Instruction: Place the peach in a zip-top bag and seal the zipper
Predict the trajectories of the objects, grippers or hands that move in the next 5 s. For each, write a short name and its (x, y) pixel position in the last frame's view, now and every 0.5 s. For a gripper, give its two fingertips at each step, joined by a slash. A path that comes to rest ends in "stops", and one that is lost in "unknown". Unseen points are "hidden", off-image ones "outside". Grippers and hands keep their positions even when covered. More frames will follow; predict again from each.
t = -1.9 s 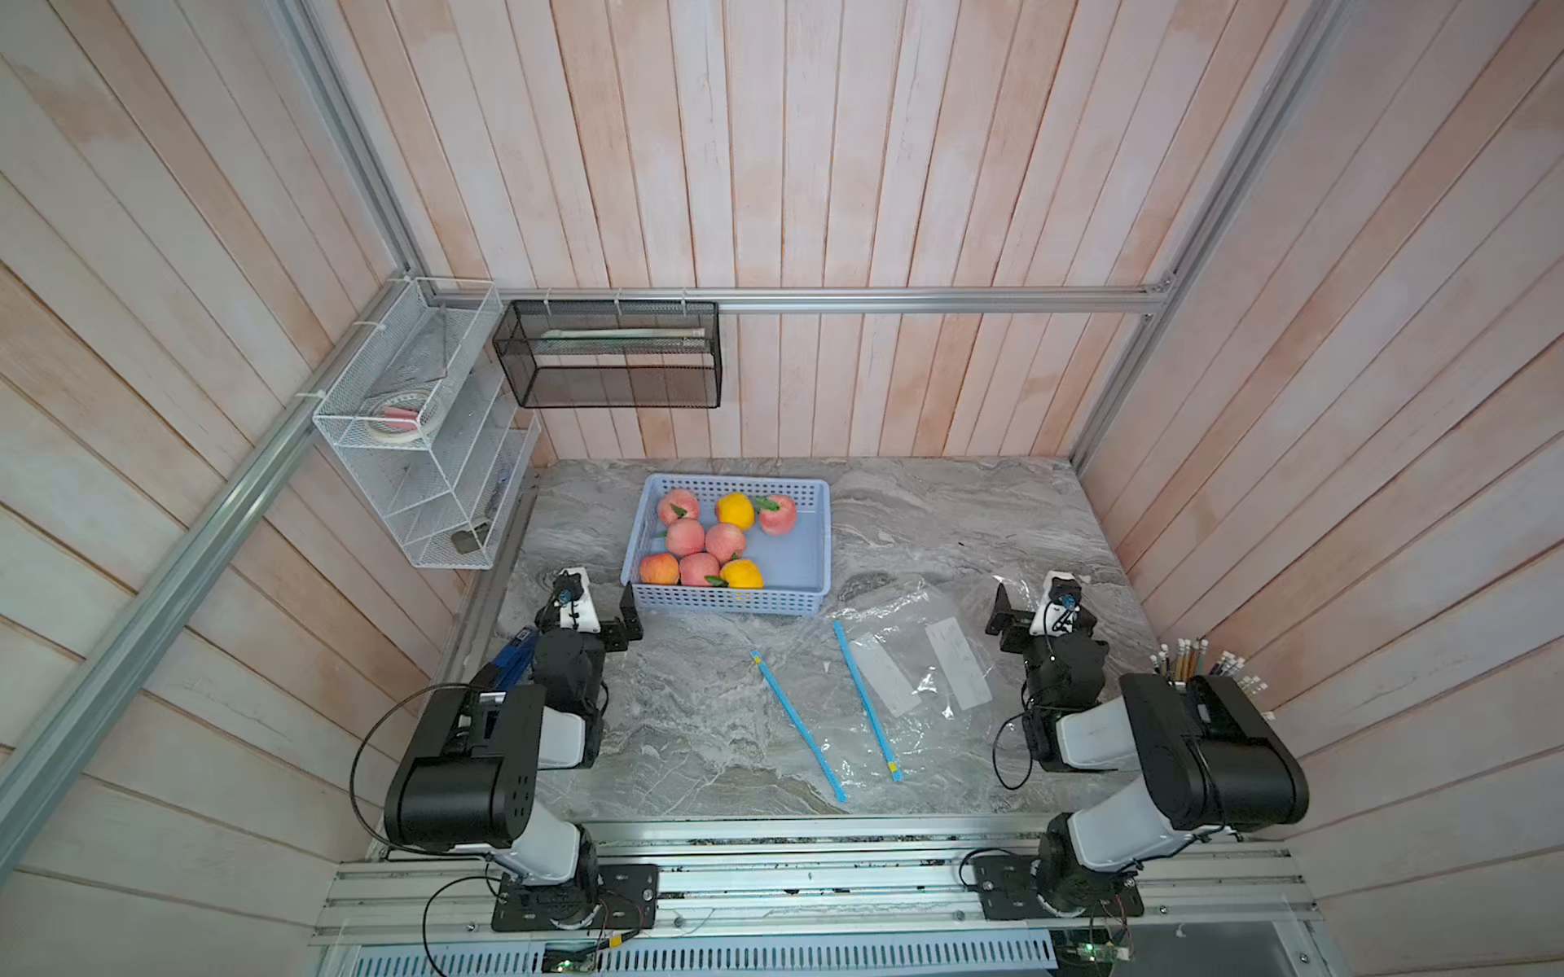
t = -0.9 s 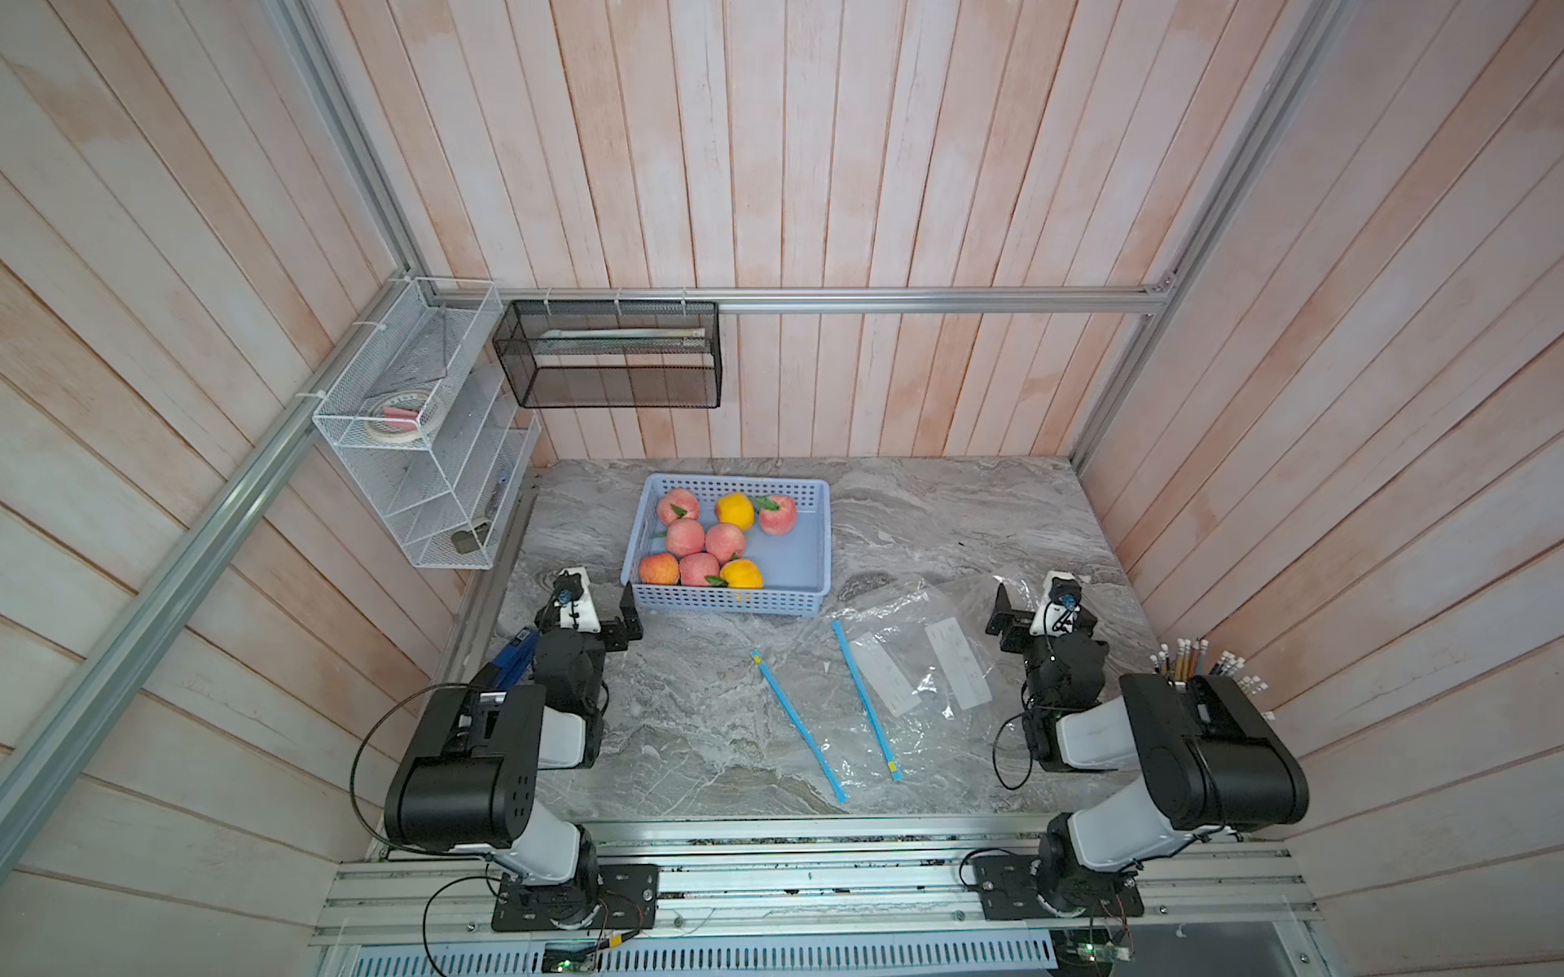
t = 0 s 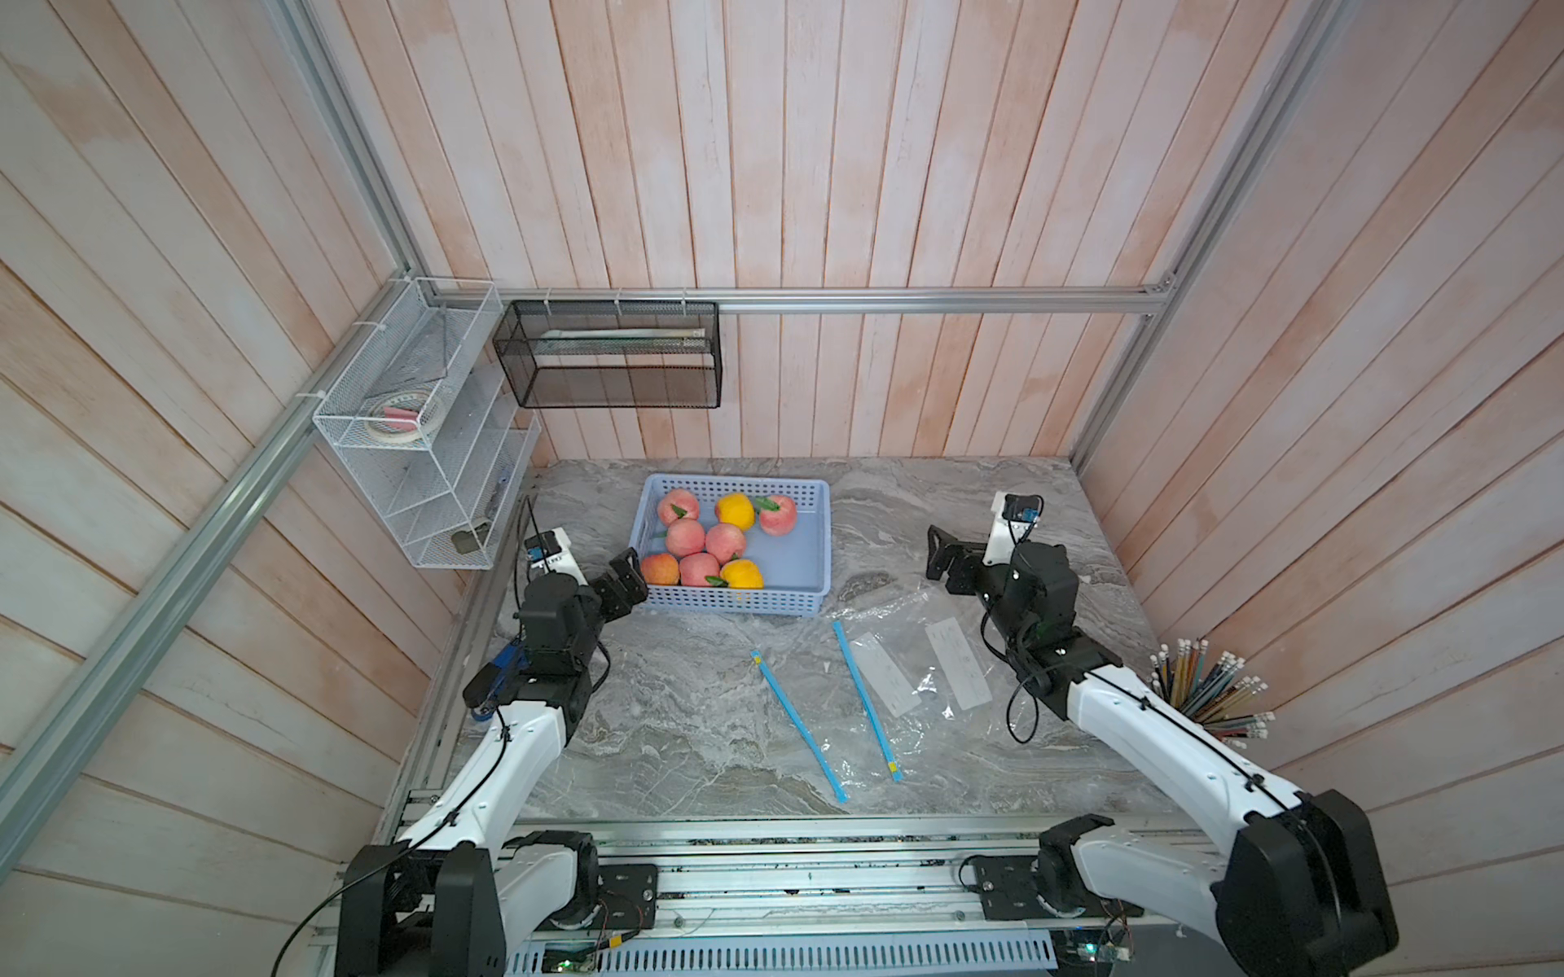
clear zip-top bag with blue zipper: (924, 677) (924, 677) (924, 677) (924, 677) (924, 677) (924, 677) (924, 677) (924, 670) (940, 624) stops
robot's left gripper: (581, 574)/(633, 552) (657, 605)/(702, 589) (690, 609)/(730, 593) (703, 615)/(739, 596) (696, 616)/(734, 596) (675, 616)/(716, 595) (668, 614)/(710, 593) (670, 615)/(711, 595) (765, 629)/(797, 617) (843, 623)/(867, 619) (867, 613)/(881, 612)
robot's right gripper: (932, 529)/(990, 534) (854, 538)/(890, 552) (815, 525)/(844, 539) (787, 508)/(812, 520) (853, 552)/(902, 556) (843, 688)/(875, 680) (860, 706)/(874, 703) (876, 700)/(877, 700) (894, 627)/(895, 627) stops

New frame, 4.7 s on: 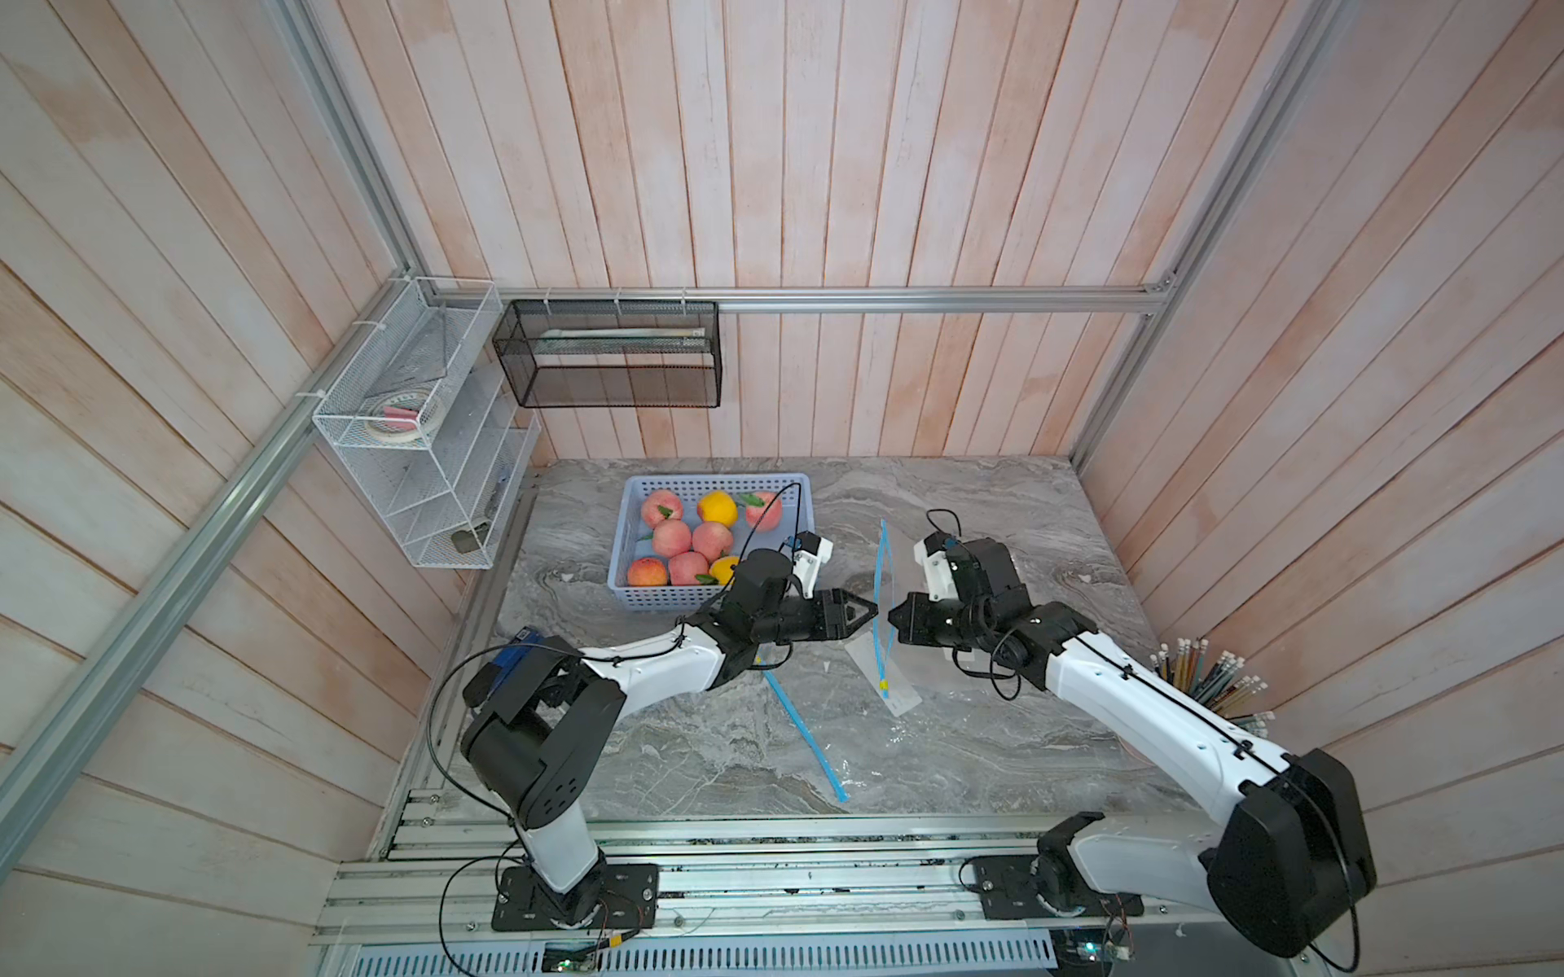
clear zip-top bag with blue zipper: (936, 613) (934, 612) (933, 611) (931, 611) (926, 596) (922, 581) (923, 568) (927, 564) (924, 569) stops
robot's left gripper: (855, 613)/(876, 611) (874, 610)/(882, 609) (878, 608)/(879, 608) (878, 601)/(879, 600) (869, 593)/(870, 593) (845, 595)/(846, 595) (827, 565)/(859, 561) (704, 544)/(756, 534) (714, 563)/(765, 564) (711, 568)/(757, 579) (717, 573)/(753, 584)
robot's right gripper: (890, 616)/(891, 616) (888, 624)/(889, 624) (883, 620)/(901, 622) (889, 599)/(905, 601) (898, 583)/(900, 583) (933, 545)/(935, 545) (915, 533)/(917, 533) (898, 533)/(899, 533) (897, 544)/(898, 544) stops

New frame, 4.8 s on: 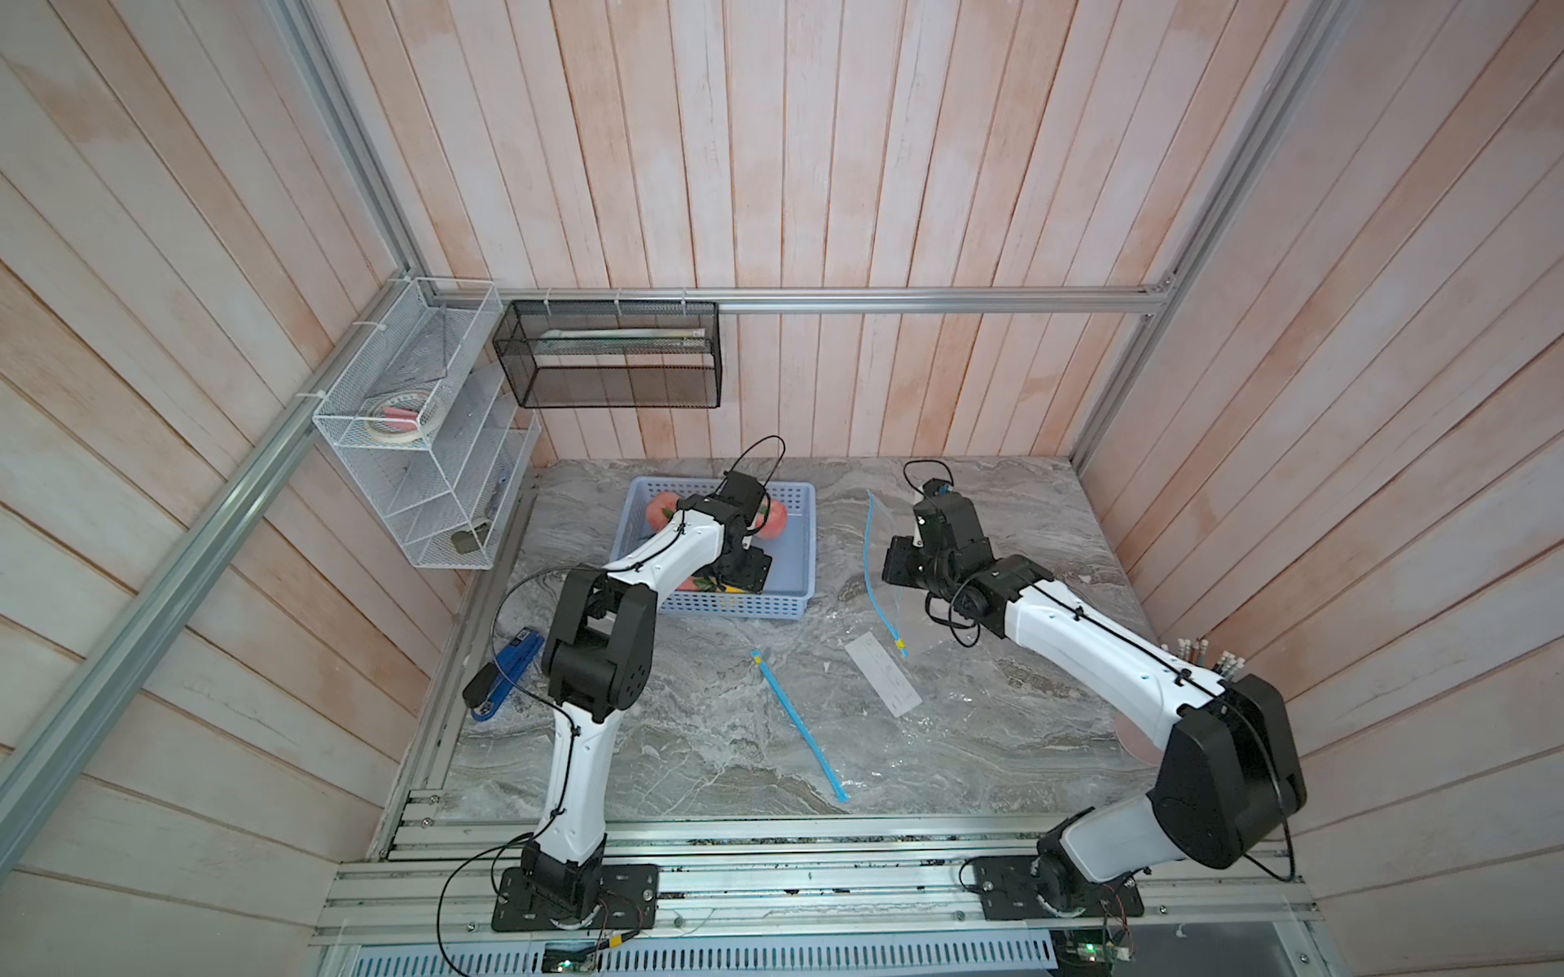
clear zip-top bag with blue zipper: (924, 579) (921, 578) (918, 577) (907, 573) (896, 566) (889, 562) (879, 560) (865, 551) stops
yellow peach: (728, 574) (738, 556) (749, 537) (800, 543) (830, 541) (827, 546) (831, 549) (830, 544) (832, 542) (838, 543) (835, 560)
robot's left gripper: (713, 571)/(756, 584) (721, 567)/(757, 575) (722, 516)/(762, 516) (787, 530)/(809, 526) (825, 527)/(838, 523) (819, 528)/(840, 524) (816, 539)/(845, 543) (816, 523)/(851, 530) (818, 526)/(855, 536) (825, 527)/(859, 530) (810, 534)/(852, 525)
robot's right gripper: (895, 552)/(897, 552) (897, 552)/(898, 553) (892, 551)/(893, 551) (869, 549)/(870, 549) (856, 537)/(857, 538) (851, 537)/(852, 538) (852, 532)/(853, 532) (851, 520)/(851, 521) stops

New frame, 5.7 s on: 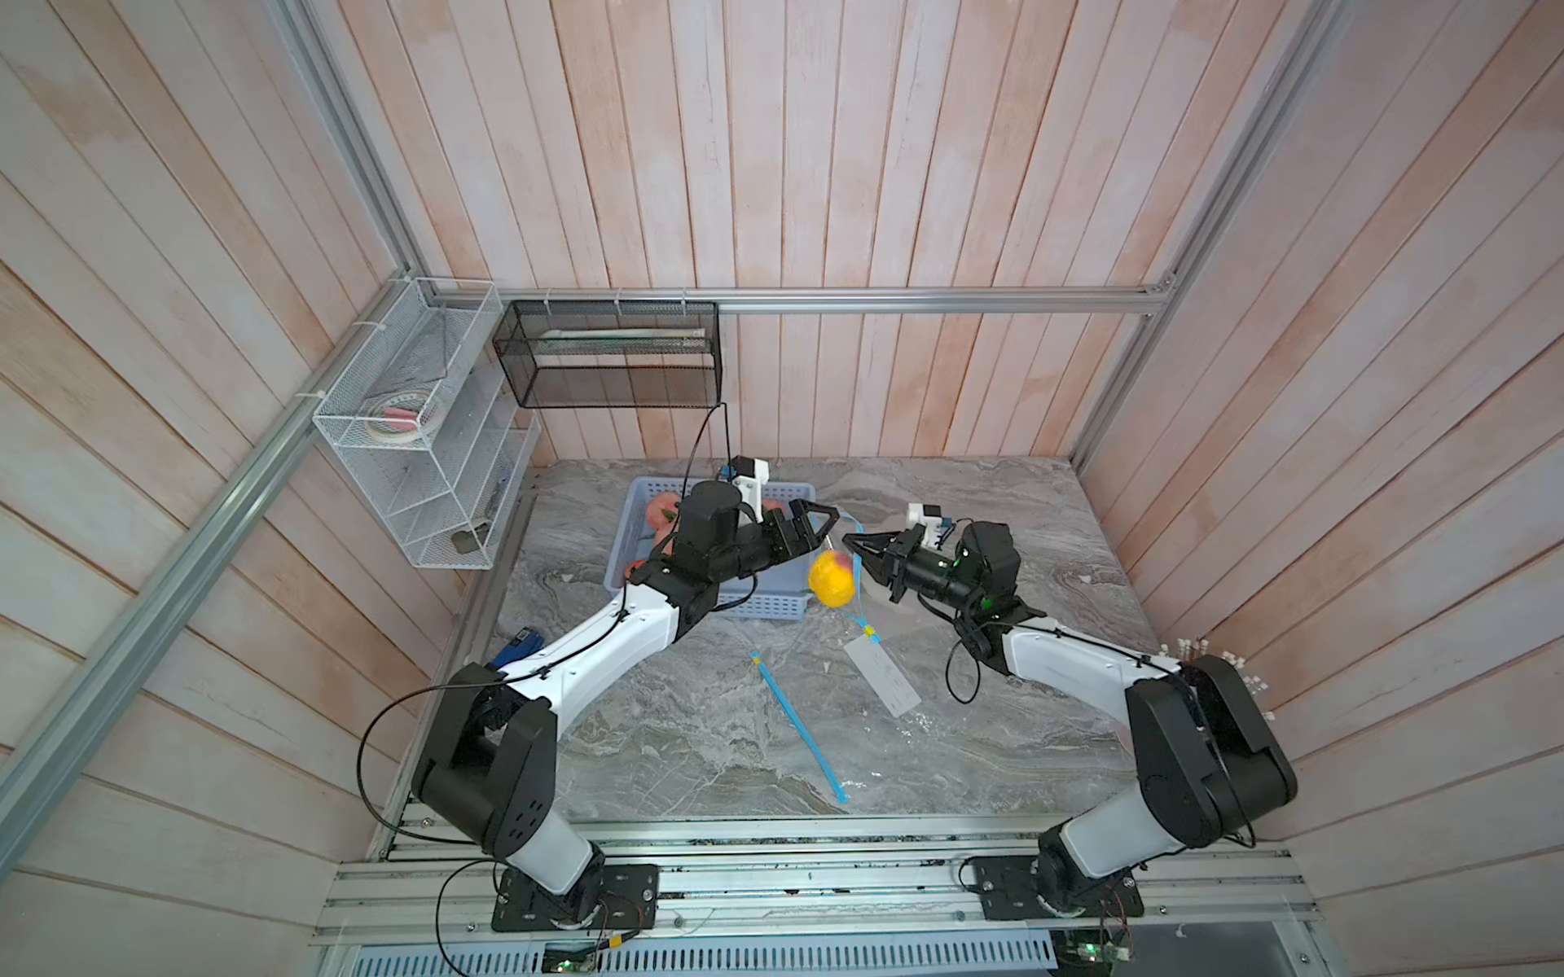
clear zip-top bag with blue zipper: (850, 564) (848, 562) (848, 559) (860, 550) (894, 550) (926, 542) (909, 544) (901, 546) (897, 547) (892, 552) (892, 562)
yellow peach: (833, 579) (828, 574) (826, 569) (841, 545) (904, 564) (958, 574) (942, 567) (937, 565) (928, 562) stops
robot's left gripper: (798, 531)/(836, 514) (787, 588)/(815, 575) (813, 585)/(830, 579) (831, 562)/(847, 559) (828, 547)/(849, 545) (828, 539)/(861, 537) (818, 551)/(849, 542) (789, 557)/(825, 547) (720, 538)/(771, 531) (670, 568)/(723, 566) (672, 575)/(712, 577)
robot's right gripper: (845, 538)/(845, 539) (841, 533)/(841, 535) (840, 533)/(839, 534) (844, 519)/(844, 520) (868, 513)/(869, 514) (892, 502)/(893, 503) (878, 514)/(880, 514) (904, 515)/(906, 515) (869, 519)/(870, 519) (860, 522)/(862, 522) (858, 535)/(859, 535)

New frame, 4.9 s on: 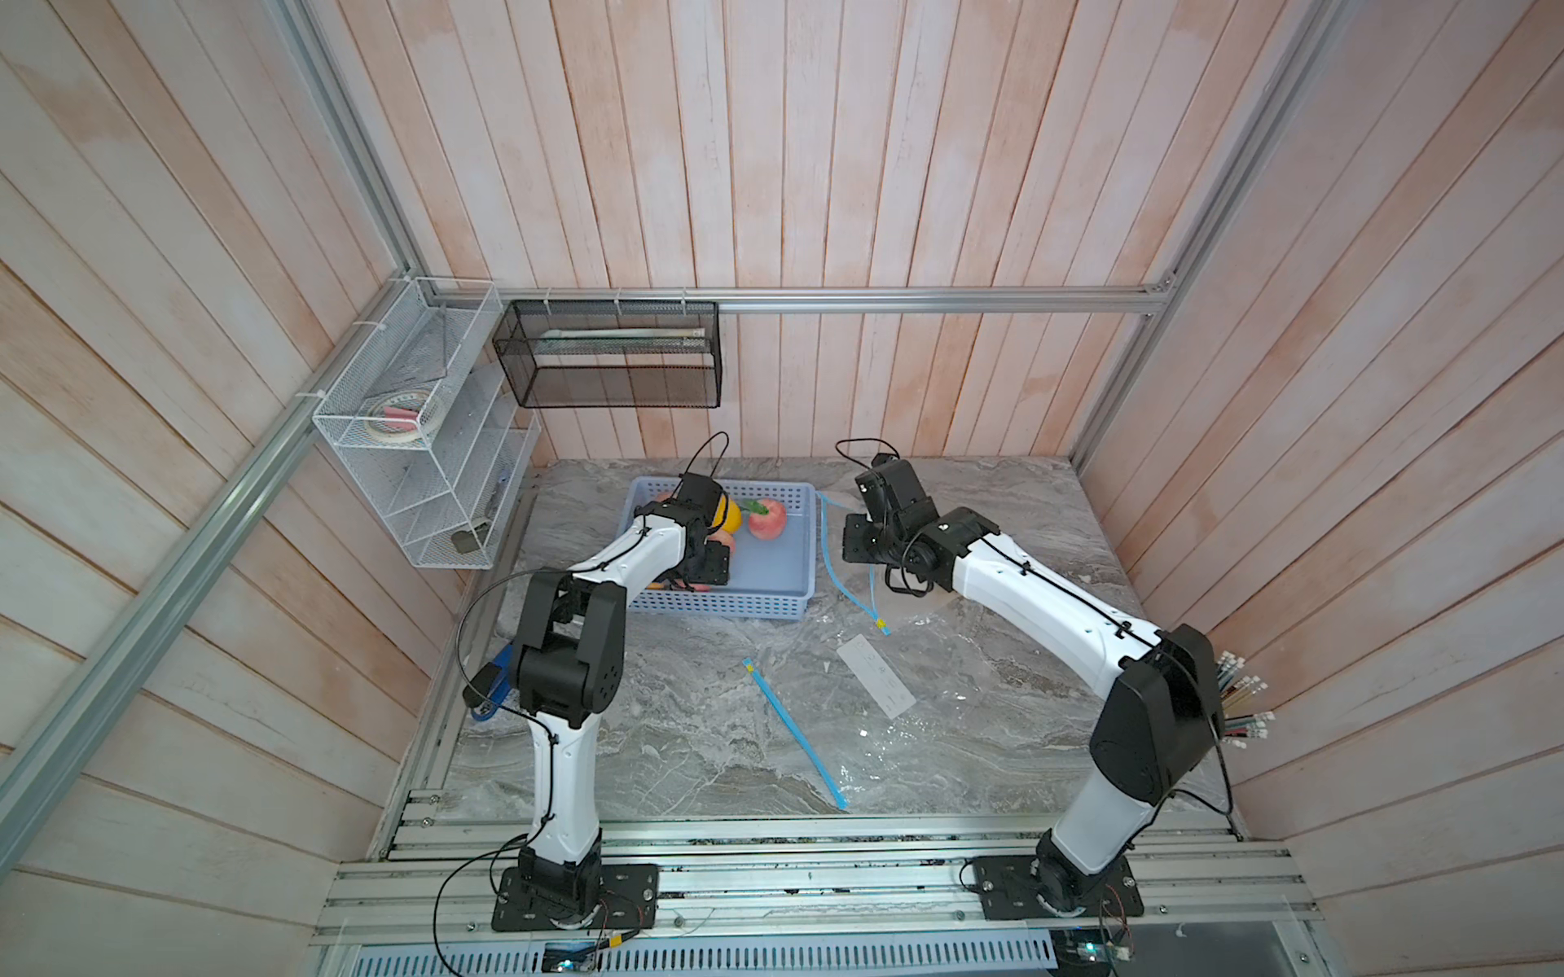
clear zip-top bag with blue zipper: (892, 562) (894, 562) (902, 552) (909, 546) (907, 548) (900, 547) (893, 546) (890, 549) (903, 538) (918, 524) (921, 520)
pink peach: (696, 572) (699, 569) (716, 537) (797, 541) (838, 528) (845, 531) (857, 548) (879, 569) (912, 561) (928, 556) (931, 555)
robot's left gripper: (670, 572)/(716, 575) (675, 567)/(710, 568) (701, 528)/(738, 527) (788, 528)/(815, 534) (838, 518)/(859, 522) (836, 522)/(859, 523) (843, 534)/(875, 540) (841, 534)/(883, 543) (824, 517)/(872, 524) (693, 527)/(745, 517) (684, 553)/(730, 543)
robot's right gripper: (858, 535)/(859, 535) (860, 532)/(862, 532) (869, 519)/(870, 520) (877, 512)/(878, 512) (871, 514)/(872, 514) (875, 510)/(876, 511) (866, 512)/(867, 513) (864, 513)/(864, 514) (894, 499)/(895, 499) (937, 488)/(938, 488) (935, 494)/(935, 494)

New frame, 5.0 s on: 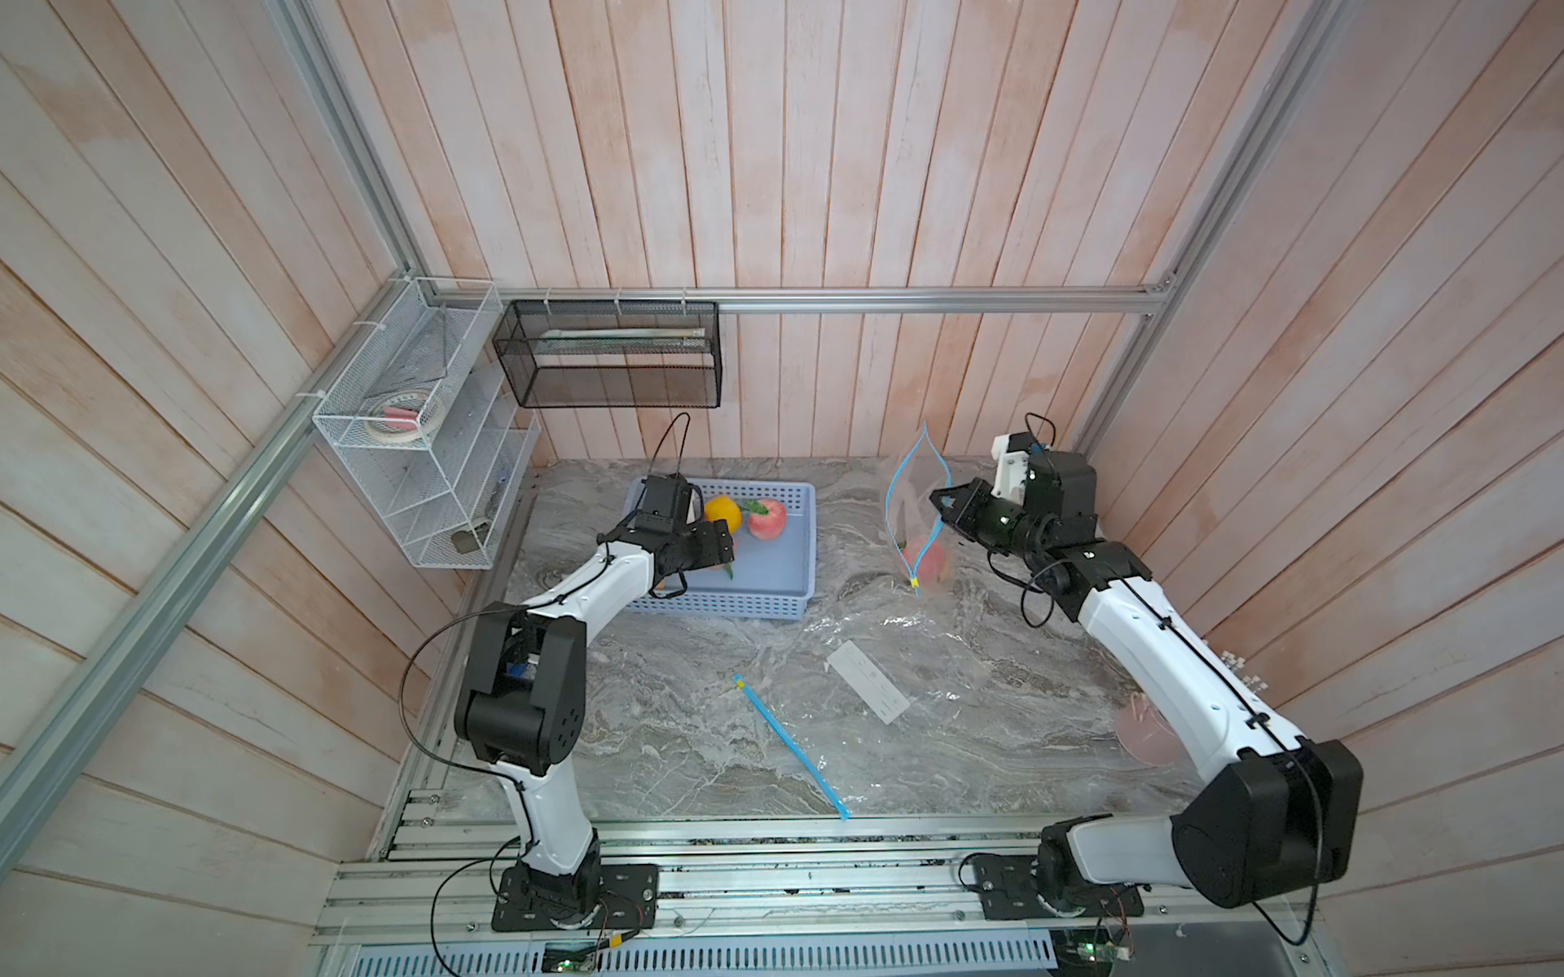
clear zip-top bag with blue zipper: (921, 520) (916, 520) (914, 520) (910, 524) (897, 525) (888, 523) (886, 528) (881, 532) (892, 525) (910, 515) (970, 479)
pink peach: (931, 554) (921, 557) (919, 557) (917, 559) (909, 562) (903, 561) (900, 563) (894, 566) (899, 565) (909, 562) (955, 532)
pink peach: (713, 545) hidden hidden hidden hidden (804, 483) (835, 496) (850, 509) (873, 527) (903, 548) (955, 520)
robot's left gripper: (687, 553)/(732, 543) (705, 553)/(746, 542) (705, 551)/(746, 541) (708, 553)/(743, 547) (727, 482)/(766, 478) (820, 477)/(853, 482) (836, 500)/(867, 502) (828, 515)/(865, 520) (830, 517)/(884, 531) (803, 486)/(861, 498) (705, 515)/(761, 508)
robot's right gripper: (933, 495)/(934, 495) (924, 499)/(924, 500) (920, 498)/(921, 499) (915, 502)/(916, 502) (884, 497)/(885, 498) (869, 489)/(870, 490) (867, 496)/(868, 497) (873, 490)/(874, 490) (876, 495)/(876, 495) (904, 487)/(905, 488) (1026, 426)/(1027, 427)

